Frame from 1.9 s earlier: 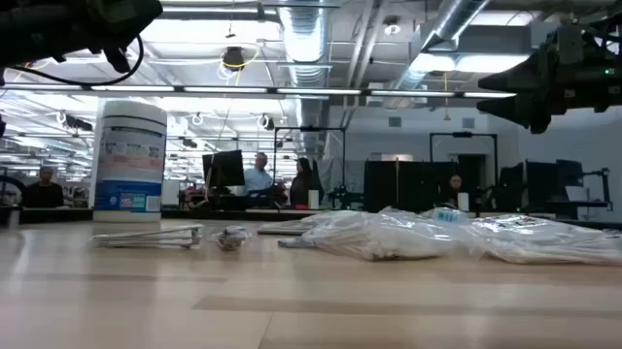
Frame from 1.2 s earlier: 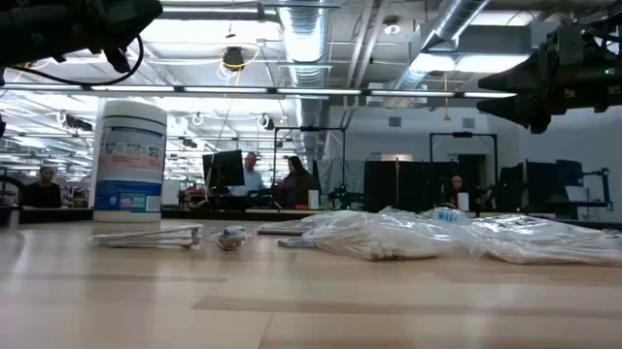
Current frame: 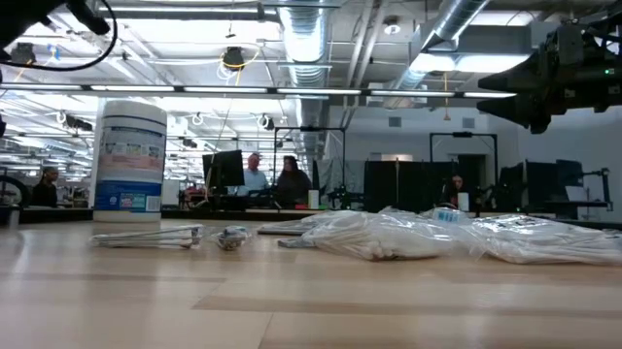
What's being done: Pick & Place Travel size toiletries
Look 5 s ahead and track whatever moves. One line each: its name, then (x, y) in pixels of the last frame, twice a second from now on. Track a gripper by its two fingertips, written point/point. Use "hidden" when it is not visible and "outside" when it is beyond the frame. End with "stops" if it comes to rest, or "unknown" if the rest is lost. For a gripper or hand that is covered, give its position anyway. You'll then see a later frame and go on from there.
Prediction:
robot's right gripper: (476, 86)/(476, 106) (476, 86)/(476, 106) (476, 86)/(476, 106) (476, 86)/(476, 106) (476, 85)/(476, 104) outside/(504, 22) outside/(521, 5) outside/(494, 24) (480, 25)/(477, 64) (612, 147)/(612, 162) outside

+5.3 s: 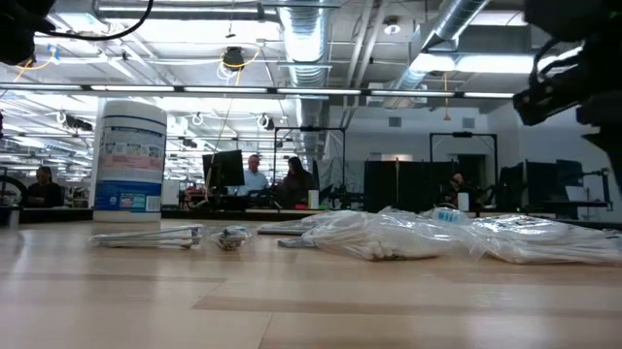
robot's right gripper: outside outside outside (610, 175)/(611, 175) outside outside outside outside outside outside outside

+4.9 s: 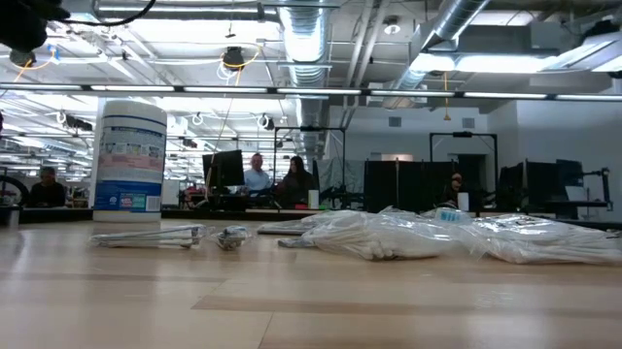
small clear toiletry packet with blue label: (491, 222) (491, 222) (491, 222) (493, 222) (496, 223) (498, 216) (482, 137) (456, 50) hidden hidden hidden
robot's right gripper: outside (570, 203)/(584, 192) (517, 187)/(534, 191) (528, 233)/(547, 231) (548, 263)/(563, 253) (550, 251)/(552, 250) (501, 153)/(503, 154) (443, 40)/(443, 42) outside outside outside

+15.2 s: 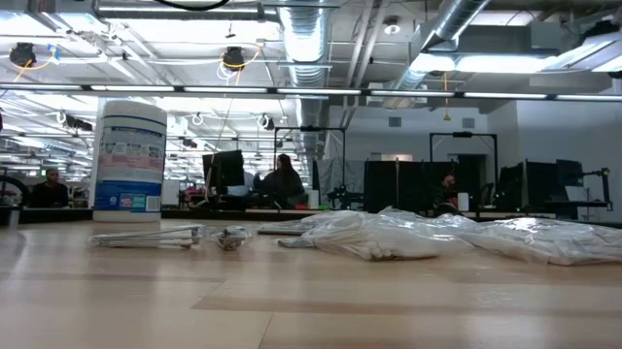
robot's left gripper: outside outside outside outside (271, 12)/outside (372, 107)/(362, 89) (375, 102)/(368, 93) outside outside outside outside
robot's right gripper: outside outside/(602, 6) (500, 48)/(499, 51) (533, 152)/(528, 142) (543, 53)/(526, 93) (512, 87)/(510, 117) (530, 177)/(533, 185) (494, 150)/(492, 161) (516, 222)/(518, 216) (470, 180)/(475, 176) (494, 205)/(499, 200)

